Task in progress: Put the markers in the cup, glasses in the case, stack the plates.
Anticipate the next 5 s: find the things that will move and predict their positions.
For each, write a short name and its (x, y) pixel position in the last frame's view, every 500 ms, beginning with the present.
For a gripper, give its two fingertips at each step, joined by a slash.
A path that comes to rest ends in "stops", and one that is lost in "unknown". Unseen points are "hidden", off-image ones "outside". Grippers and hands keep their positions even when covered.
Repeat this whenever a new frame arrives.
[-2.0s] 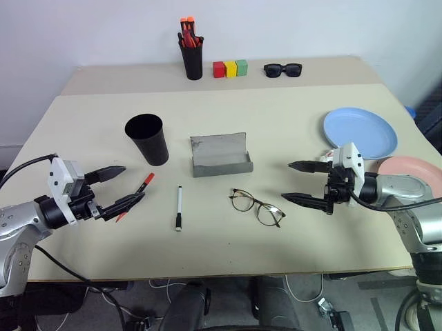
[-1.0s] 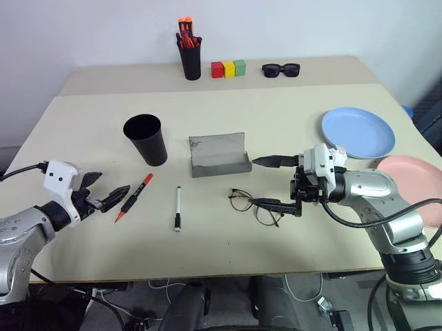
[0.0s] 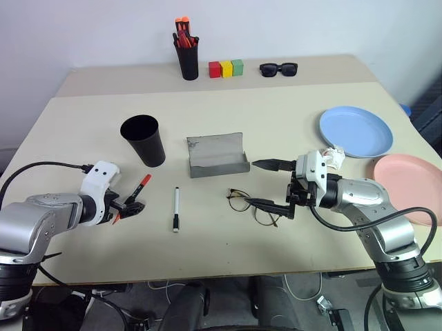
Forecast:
red and black marker: (134, 198) (133, 198) (164, 145) (123, 77) (144, 123) (147, 140) stops
white marker with black cap: (178, 209) (178, 209) (178, 209) (178, 209) (178, 209) (176, 209) (175, 210) (173, 210) (173, 210) (163, 200) (147, 100)
pink plate: (419, 191) (419, 191) (419, 191) (419, 191) (419, 191) (416, 189) (414, 188) (411, 187) (410, 186) (414, 188) (415, 188)
left gripper: (121, 197)/(145, 205) (131, 200)/(135, 202) (161, 150)/(164, 152) (118, 78)/(126, 80) (121, 99)/(142, 102) (135, 100)/(165, 113) (153, 136)/(183, 151) (160, 176)/(186, 184) (168, 198)/(180, 200) (162, 189)/(169, 191) (143, 90)/(149, 92)
right gripper: (251, 163)/(244, 199) (251, 162)/(243, 199) (254, 160)/(246, 194) (257, 150)/(250, 182) (256, 149)/(248, 181) (256, 146)/(247, 177) (255, 146)/(246, 178) (254, 148)/(245, 179) (253, 148)/(245, 180) (254, 148)/(245, 179) (256, 148)/(248, 177)

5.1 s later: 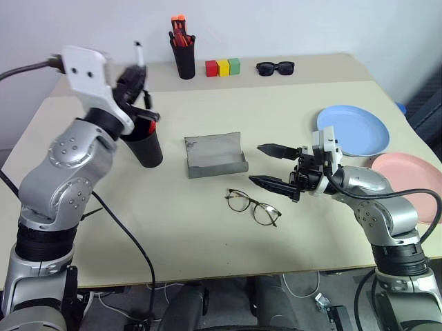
white marker with black cap: (144, 76) (128, 102) (134, 134) (136, 141) (135, 141) stops
gray glasses case: (216, 156) (216, 156) (216, 156) (216, 156) (211, 160) (202, 168) (193, 176) (194, 181) stops
left gripper: (139, 66)/(145, 68) (122, 90)/(128, 90) (119, 97)/(148, 101) (182, 120)/(205, 135) (205, 148)/(221, 164) (200, 167)/(211, 178) (195, 185)/(200, 192) (196, 194)/(198, 201) (199, 165)/(202, 194) (163, 170)/(171, 203) (154, 178)/(163, 213)
right gripper: (257, 148)/(249, 177) (258, 147)/(249, 177) (258, 146)/(249, 175) (264, 148)/(254, 177) (268, 149)/(258, 178) (268, 149)/(257, 178) (267, 148)/(256, 177) (267, 148)/(256, 177) (268, 150)/(256, 179) (260, 170)/(246, 197) (256, 188)/(248, 203)

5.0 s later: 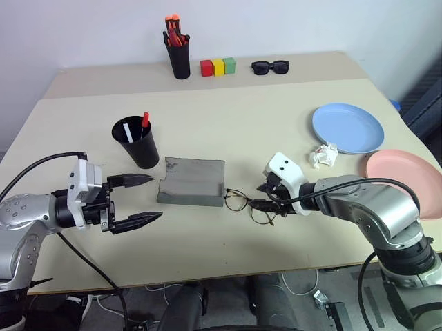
round thin-framed eyeglasses: (251, 208) (251, 208) (257, 210) (241, 192) (221, 170) (203, 161) (194, 181) (195, 189) stops
left gripper: (154, 178)/(163, 213) (155, 181)/(164, 217) (157, 178)/(166, 213) (155, 177)/(165, 212) (153, 177)/(163, 212) (149, 179)/(161, 213) (151, 181)/(163, 215) (156, 176)/(168, 210) (166, 160)/(181, 191) (177, 140)/(195, 167) (192, 146)/(201, 160)
right gripper: (256, 188)/(248, 203) (253, 197)/(248, 201) (258, 192)/(251, 205) (244, 177)/(238, 187) (225, 159)/(221, 165) (206, 154)/(204, 157) (196, 177)/(194, 180) (204, 179)/(200, 184) (226, 157)/(218, 167) (245, 140)/(235, 154) (250, 138)/(237, 157)

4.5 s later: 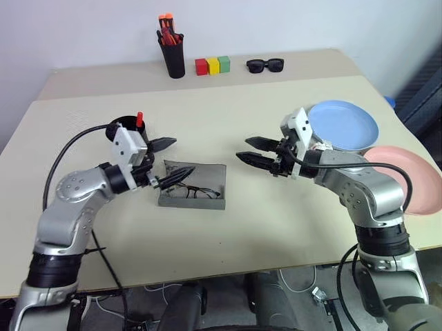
gray glasses case: (193, 186) (194, 186) (194, 187) (191, 196) (190, 200) (189, 201) (189, 201) (189, 201) stops
pink plate: (403, 181) (403, 181) (403, 181) (403, 181) (403, 181) (403, 181) (404, 180) (399, 163) (362, 117) (347, 123) (339, 125)
left gripper: (177, 140)/(195, 167) (192, 146)/(201, 160) (203, 155)/(205, 158) (194, 174)/(198, 177) (189, 158)/(199, 167) (188, 140)/(200, 159) (187, 136)/(199, 165) (188, 135)/(201, 162) (186, 131)/(201, 158) (183, 133)/(199, 160) (182, 133)/(199, 160)
right gripper: (245, 140)/(235, 154) (250, 138)/(237, 157) (254, 137)/(237, 159) (252, 137)/(235, 160) (258, 132)/(240, 155) (306, 145)/(286, 163) (366, 167)/(348, 178) (369, 155)/(364, 162) (339, 116)/(334, 122) (326, 114)/(310, 124) (314, 135)/(298, 145)

